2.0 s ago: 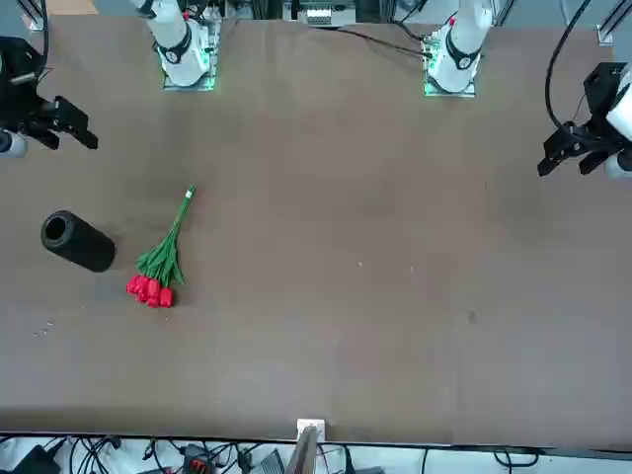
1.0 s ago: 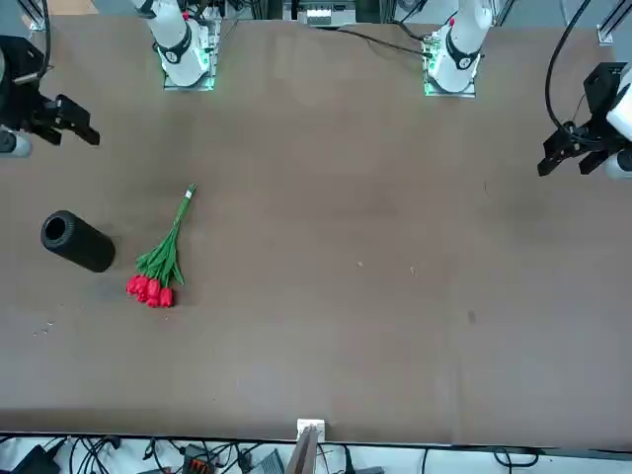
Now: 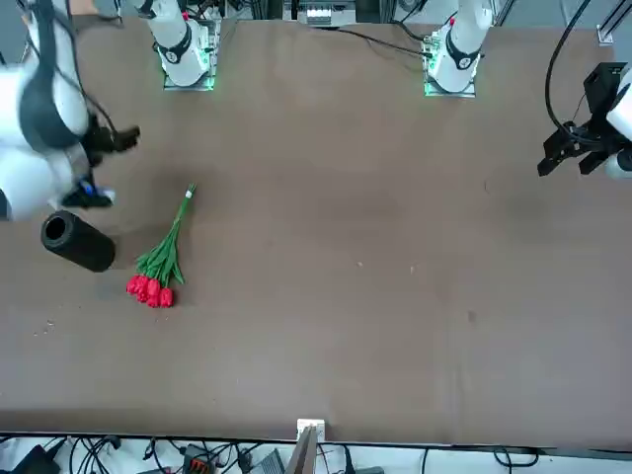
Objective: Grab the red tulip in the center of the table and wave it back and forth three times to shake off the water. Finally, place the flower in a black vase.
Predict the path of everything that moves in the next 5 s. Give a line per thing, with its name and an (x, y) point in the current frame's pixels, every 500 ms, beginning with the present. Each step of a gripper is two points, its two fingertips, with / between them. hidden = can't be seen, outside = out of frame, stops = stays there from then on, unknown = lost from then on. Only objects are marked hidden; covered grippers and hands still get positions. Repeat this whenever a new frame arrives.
red tulip bouquet: (162, 255) (162, 255) (162, 255) (162, 255) (162, 255) (162, 255) (162, 255) (163, 255) (158, 258) (139, 273) hidden
left gripper: (138, 132)/(126, 146) (164, 186)/(155, 200) (177, 219)/(169, 232) (180, 228)/(172, 242) (181, 231)/(173, 246) (182, 234)/(174, 249) (182, 235)/(175, 249) (181, 235)/(175, 247) (176, 238)/(171, 248) (162, 249)/(155, 257) outside

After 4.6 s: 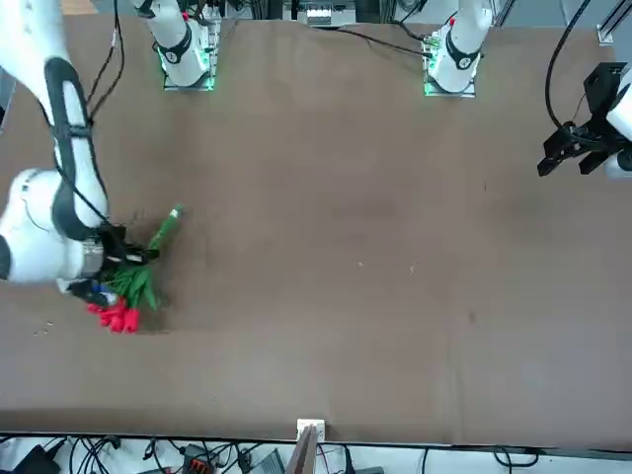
red tulip bouquet: (134, 276) hidden hidden hidden hidden (41, 276) hidden hidden hidden hidden (51, 235)
left gripper: (158, 252)/(151, 260) outside outside outside outside (97, 257)/(88, 279) outside outside outside outside (105, 207)/(101, 230)

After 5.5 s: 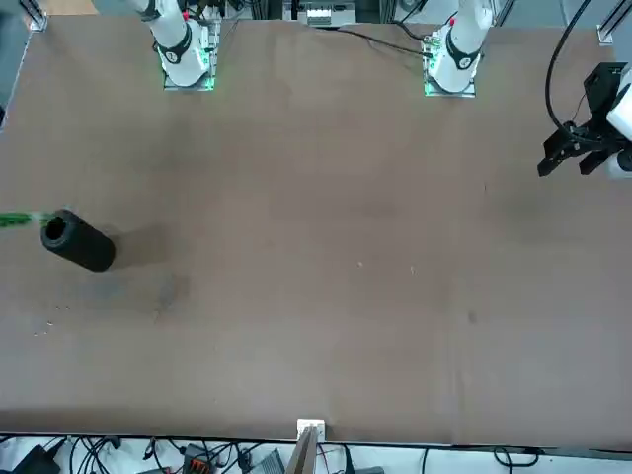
red tulip bouquet: hidden hidden hidden (61, 227) (25, 215) hidden hidden hidden (2, 221) (2, 220) (5, 225)
left gripper: outside outside outside (117, 199)/(116, 221) (69, 192)/(67, 212) outside outside outside (2, 213)/(2, 229) (3, 211)/(2, 228) (15, 217)/(14, 233)

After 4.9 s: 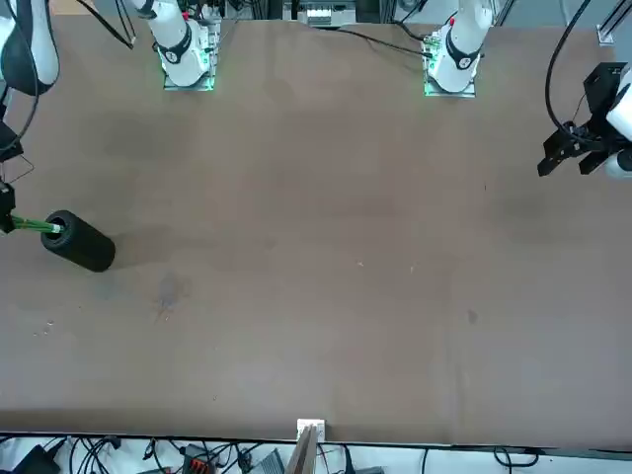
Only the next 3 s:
red tulip bouquet: (4, 223) (10, 232) (18, 239) (28, 228) (30, 222) stops
left gripper: (11, 214)/(10, 231) (28, 223)/(25, 240) (41, 225)/(35, 239) (46, 204)/(33, 207) (58, 162)/(46, 158) (82, 156)/(58, 157) (106, 151)/(69, 155)

